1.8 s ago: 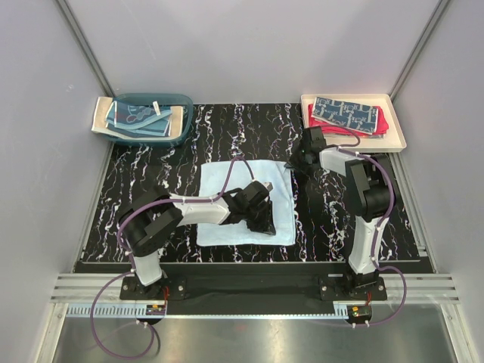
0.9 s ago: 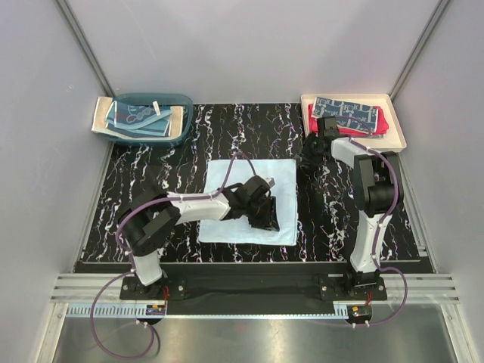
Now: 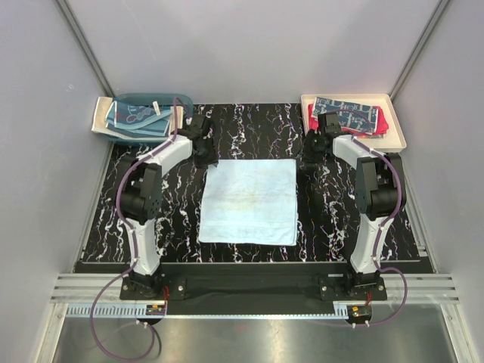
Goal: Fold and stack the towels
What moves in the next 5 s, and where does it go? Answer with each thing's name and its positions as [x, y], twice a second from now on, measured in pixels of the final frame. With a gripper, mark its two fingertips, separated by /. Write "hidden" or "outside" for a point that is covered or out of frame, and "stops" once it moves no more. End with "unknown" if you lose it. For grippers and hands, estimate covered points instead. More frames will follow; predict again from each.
light blue towel: [249, 202] [248, 201] [248, 201] [248, 201] [248, 198] [248, 190] [249, 182] [248, 184] [248, 189] stops
robot's left gripper: [207, 167]/[215, 165] [203, 163]/[211, 162] [206, 160]/[214, 158] [207, 159]/[214, 157] [212, 157]/[212, 157] [205, 133]/[205, 133] [204, 140]/[204, 140] [201, 163]/[201, 163] [199, 169]/[199, 169] [199, 182]/[199, 182] [199, 183]/[199, 183]
robot's right gripper: [296, 156]/[302, 160] [295, 156]/[301, 159] [290, 161]/[296, 164] [289, 160]/[295, 163] [291, 158]/[291, 158] [289, 134]/[289, 134] [295, 139]/[295, 139] [292, 165]/[292, 165] [295, 173]/[295, 173] [294, 184]/[294, 184] [295, 185]/[295, 185]

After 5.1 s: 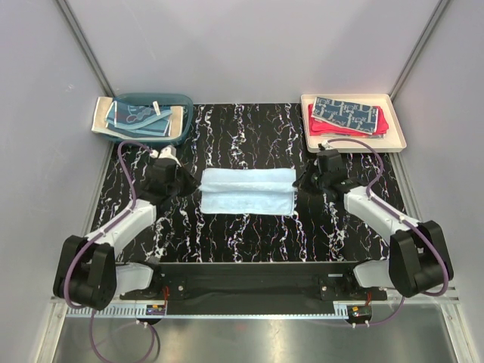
light blue towel: [248, 191] [248, 192] [248, 192] [248, 193] [248, 193] [249, 191] [260, 177] [280, 144] [301, 113] [318, 96] [327, 94]
robot's left gripper: [199, 182]/[199, 182] [198, 190]/[198, 190] [191, 197]/[200, 192] [205, 197]/[213, 194] [206, 200]/[212, 198] [206, 201]/[212, 198] [200, 158]/[210, 155] [192, 171]/[203, 170] [193, 175]/[203, 175] [195, 177]/[205, 177] [197, 178]/[206, 178]
robot's right gripper: [295, 184]/[295, 184] [294, 193]/[294, 193] [290, 194]/[300, 199] [289, 193]/[301, 198] [281, 189]/[293, 194] [279, 190]/[279, 190] [293, 166]/[293, 166] [306, 116]/[306, 116] [321, 96]/[321, 96] [334, 68]/[334, 68] [346, 63]/[346, 63]

